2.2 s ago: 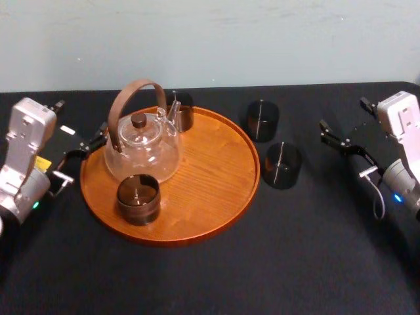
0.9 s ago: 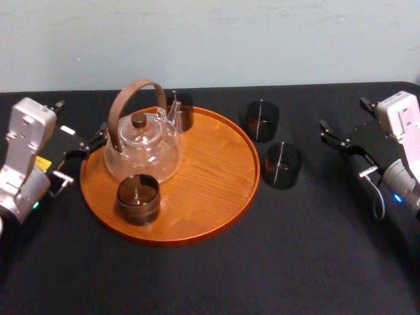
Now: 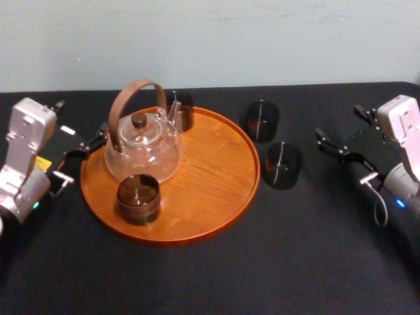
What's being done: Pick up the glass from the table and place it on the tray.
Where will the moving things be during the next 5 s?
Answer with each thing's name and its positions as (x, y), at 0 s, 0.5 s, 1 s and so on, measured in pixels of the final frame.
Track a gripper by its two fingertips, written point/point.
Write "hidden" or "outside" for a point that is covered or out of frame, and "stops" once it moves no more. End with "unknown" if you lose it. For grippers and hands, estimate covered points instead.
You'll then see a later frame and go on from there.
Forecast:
smoky glass cup: (283, 165) (283, 165) (283, 165) (283, 165) (283, 165) (283, 165) (283, 164) (283, 163) (283, 162) (285, 159) (289, 152)
robot's right gripper: (320, 133)/(356, 112) (316, 151)/(349, 129) (308, 177)/(336, 150) (295, 189)/(321, 163) (285, 184)/(310, 161) (278, 180)/(303, 158) (273, 173)/(298, 154) (267, 172)/(291, 152) (268, 170)/(291, 153) (270, 170)/(292, 152) (276, 162)/(297, 144)

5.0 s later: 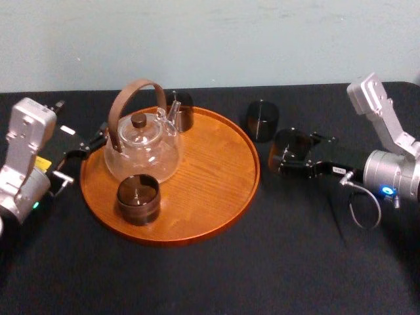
smoky glass cup: (289, 152) (274, 139) (259, 129) (239, 127) (227, 130) (221, 136) (219, 141) (219, 143) (219, 145) stops
robot's right gripper: (276, 162)/(297, 144) (263, 148)/(284, 128) (243, 139)/(264, 118) (223, 137)/(244, 116) (211, 140)/(231, 118) (205, 146)/(224, 126) (203, 151)/(223, 131) (205, 154)/(224, 134) stops

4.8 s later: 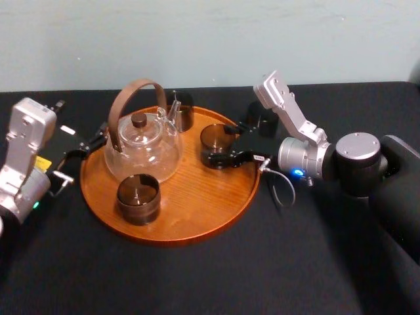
robot's right gripper: (204, 155)/(225, 133) (213, 159)/(234, 137) (238, 162)/(260, 139) (264, 167)/(286, 145) (284, 154)/(308, 136) (286, 141)/(311, 125) (273, 136)/(297, 120) (264, 129)/(287, 114) (257, 126)/(281, 111) (255, 121)/(279, 107) (252, 121)/(276, 108)

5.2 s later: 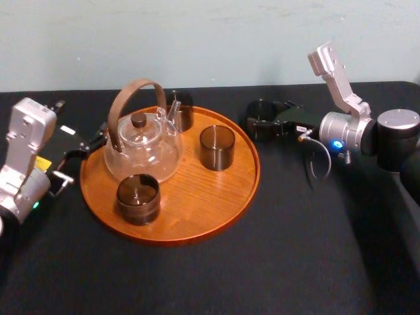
smoky glass cup: (262, 120) (261, 120) (261, 120) (262, 120) (268, 125) (277, 142) (262, 160) (236, 168) (216, 173) (206, 175) (202, 176)
robot's right gripper: (250, 124)/(274, 110) (250, 124)/(273, 110) (251, 123)/(272, 111) (251, 123)/(272, 111) (258, 126)/(279, 112) (268, 145)/(288, 129) (254, 168)/(272, 147) (226, 176)/(243, 153) (205, 182)/(221, 158) (196, 184)/(212, 161) (194, 186)/(210, 163)

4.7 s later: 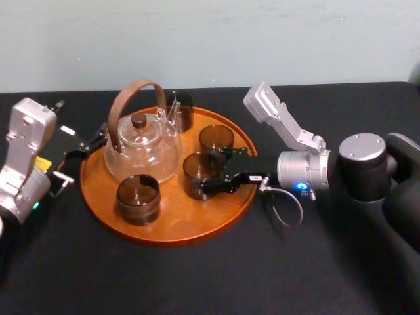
robot's right gripper: (194, 185)/(210, 162) (194, 187)/(210, 163) (194, 190)/(212, 164) (194, 189)/(212, 163) (208, 195)/(224, 169) (234, 194)/(251, 169) (264, 175)/(284, 153) (281, 145)/(304, 127) (279, 134)/(303, 119) (281, 116)/(308, 103) (280, 121)/(307, 107)

